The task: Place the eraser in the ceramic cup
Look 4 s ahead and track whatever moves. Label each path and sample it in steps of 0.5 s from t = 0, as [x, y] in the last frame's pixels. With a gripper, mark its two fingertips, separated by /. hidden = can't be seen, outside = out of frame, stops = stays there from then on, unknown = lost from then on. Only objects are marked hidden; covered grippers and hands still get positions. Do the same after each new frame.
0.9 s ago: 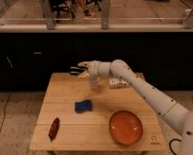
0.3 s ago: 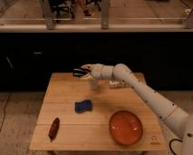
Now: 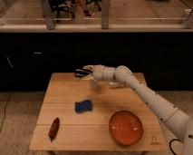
black and white striped eraser: [83, 73] [85, 74] [87, 74] [88, 74] [88, 73] [88, 73] [92, 76] stops
robot's right gripper: [83, 71]/[83, 70] [85, 72]/[86, 71] [87, 73]/[87, 71] [88, 72]/[89, 71] [86, 77]/[89, 67] [86, 81]/[91, 63] stops

